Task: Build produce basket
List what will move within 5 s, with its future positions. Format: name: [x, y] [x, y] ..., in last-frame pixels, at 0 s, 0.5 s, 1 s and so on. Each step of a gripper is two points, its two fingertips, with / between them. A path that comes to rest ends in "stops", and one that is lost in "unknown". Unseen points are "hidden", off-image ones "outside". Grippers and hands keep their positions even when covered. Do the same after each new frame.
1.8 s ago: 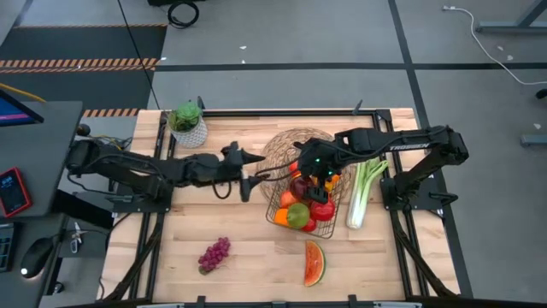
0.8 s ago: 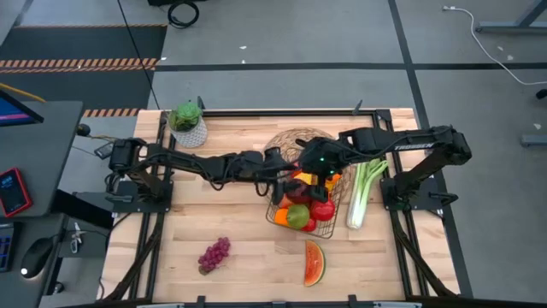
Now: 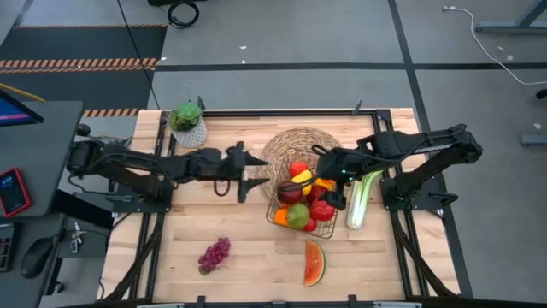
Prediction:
robot's left gripper: [271, 164]/[272, 180] [243, 166]/[244, 179] [235, 168]/[235, 179] [233, 164]/[232, 174] [233, 179]/[230, 188] stops
robot's right gripper: [318, 200]/[321, 178] [336, 205]/[342, 183] [324, 245]/[325, 224] [315, 278]/[308, 253] [315, 291]/[302, 264] [319, 292]/[301, 270] [316, 290]/[303, 266] [321, 285]/[299, 269] [329, 278]/[306, 270] [329, 271]/[307, 265] [329, 267]/[308, 262]

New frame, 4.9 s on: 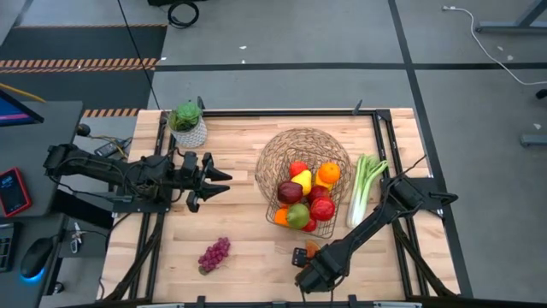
watermelon slice: [315, 263] [315, 263] [302, 263] [277, 270] [279, 242] [288, 205] [299, 183] [313, 182] [319, 183] stops
robot's right gripper: [329, 267]/[307, 262] [327, 266]/[309, 263] [316, 266]/[298, 261] [289, 281]/[275, 263] [294, 275]/[284, 256] [302, 239]/[294, 219] [305, 180]/[307, 159] [313, 191]/[318, 175] [314, 199]/[319, 178] [317, 188]/[323, 168] [340, 178]/[348, 158]

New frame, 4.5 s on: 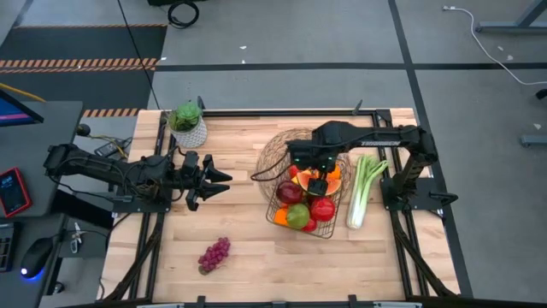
celery bunch: [363, 190] [363, 190] [363, 190] [363, 190] [363, 190] [363, 190] [363, 190] [363, 190] [363, 192] [361, 196] [360, 201]
robot's left gripper: [233, 178]/[230, 187] [233, 178]/[230, 187] [228, 168]/[225, 179] [215, 158]/[213, 171] stops
robot's right gripper: [317, 188]/[323, 168] [340, 178]/[348, 158] [356, 184]/[372, 170] [359, 195]/[376, 182] [357, 198]/[377, 190] [355, 201]/[373, 194] [356, 225]/[362, 207] [368, 231]/[358, 213] [365, 226]/[350, 213] [363, 223]/[349, 215] [361, 223]/[353, 218]

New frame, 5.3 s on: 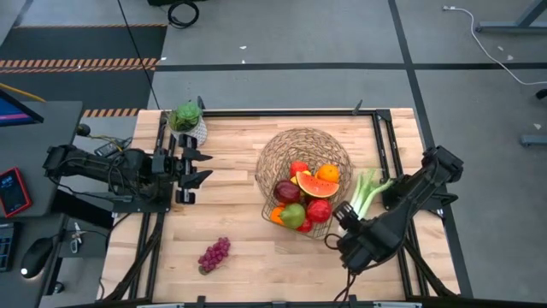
celery bunch: [359, 204] [344, 214] [340, 211] [313, 180] [311, 157] [298, 173] [297, 181] [302, 186] [311, 187] stops
robot's left gripper: [213, 157]/[212, 171] [213, 157]/[212, 170] [213, 157]/[212, 170] [213, 157]/[212, 170] [213, 157]/[212, 171] [213, 157]/[213, 171] [214, 158]/[214, 171] [215, 158]/[214, 171] [215, 158]/[214, 172] [215, 159]/[215, 172] [224, 165]/[224, 178]
robot's right gripper: [353, 233]/[346, 224] [338, 234]/[333, 222] [338, 208]/[337, 194] [325, 152]/[331, 146] [307, 171]/[308, 155] [297, 208]/[289, 200] [298, 216]/[290, 210] [307, 220]/[297, 215] [317, 223]/[304, 216] [316, 223]/[303, 208] [322, 213]/[321, 191]

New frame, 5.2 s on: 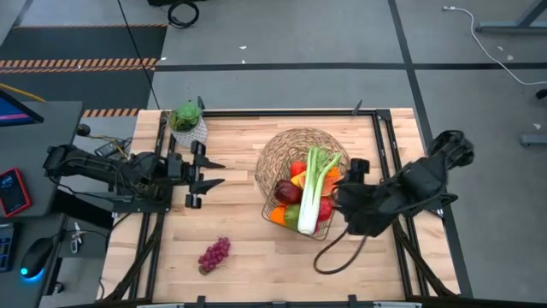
robot's left gripper: [225, 166]/[225, 179] [239, 167]/[238, 179] [245, 164]/[244, 175] [245, 159]/[245, 170] [245, 160]/[245, 171] [246, 165]/[246, 176] [241, 198]/[240, 209] [224, 239]/[225, 247] [218, 251]/[222, 261] [208, 250]/[221, 265] [209, 249]/[220, 264]
robot's right gripper: [333, 209]/[334, 187] [337, 211]/[337, 191] [347, 208]/[339, 192] [350, 193]/[344, 179] [348, 196]/[342, 183] [342, 192]/[339, 180] stops

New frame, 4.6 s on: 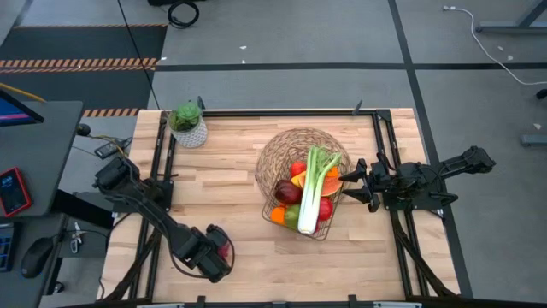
purple grapes: [215, 255] [215, 255] [216, 255] [216, 254] [208, 242] [218, 224] [229, 206] [242, 197] [251, 196] [257, 197] [263, 196]
robot's left gripper: [207, 249]/[220, 264] [210, 250]/[220, 264] [210, 252]/[218, 264] [210, 253]/[214, 261] [199, 245]/[203, 253] [205, 216]/[208, 224] [221, 201]/[224, 210] [235, 192]/[236, 199] [251, 193]/[247, 195] [259, 194]/[252, 193] [262, 196]/[255, 194]

